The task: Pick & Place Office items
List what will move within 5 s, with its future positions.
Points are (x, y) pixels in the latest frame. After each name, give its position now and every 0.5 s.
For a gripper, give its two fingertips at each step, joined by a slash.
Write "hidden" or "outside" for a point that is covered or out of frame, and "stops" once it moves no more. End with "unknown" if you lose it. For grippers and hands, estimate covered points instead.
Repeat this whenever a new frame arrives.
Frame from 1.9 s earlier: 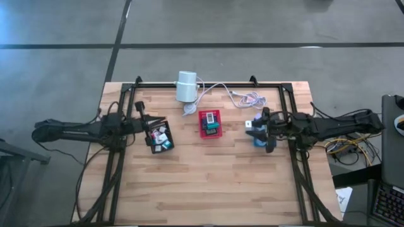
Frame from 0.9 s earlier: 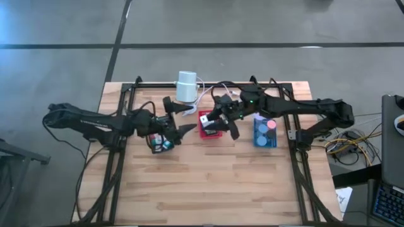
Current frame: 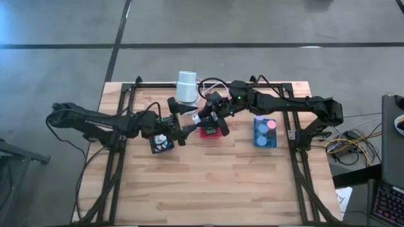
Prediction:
white charger block: (197, 119) (197, 119) (196, 119) (197, 117) (198, 119) (197, 117) (197, 116) (196, 115) (195, 114) (195, 113) (195, 109)
robot's right gripper: (197, 124)/(195, 118) (197, 123)/(195, 117) (196, 121)/(195, 116) (195, 121)/(194, 116) (195, 122)/(193, 116) (195, 121)/(194, 114) (197, 118)/(195, 109) (195, 116)/(193, 110) (194, 114)/(193, 109) (194, 113)/(193, 108) (194, 110)/(194, 105)

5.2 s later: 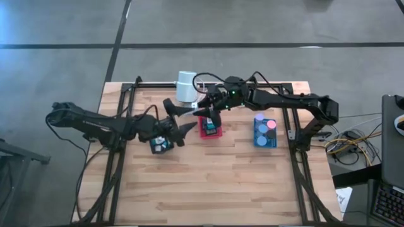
white charger block: (195, 107) (192, 109) (180, 126) (164, 137) (164, 142) stops
robot's left gripper: (194, 107)/(197, 120) (192, 107)/(195, 120) (157, 118)/(159, 123) (149, 119)/(149, 119) (150, 120)/(150, 121) (148, 121)/(148, 122) (149, 124)/(149, 124) (153, 130)/(153, 130) stops
robot's right gripper: (194, 111)/(194, 106) (193, 113)/(192, 108) (182, 129)/(181, 123) (167, 140)/(166, 135) (165, 145)/(163, 136) (172, 139)/(169, 130) (224, 126)/(224, 126) (260, 126)/(260, 126) (258, 132)/(258, 132) stops

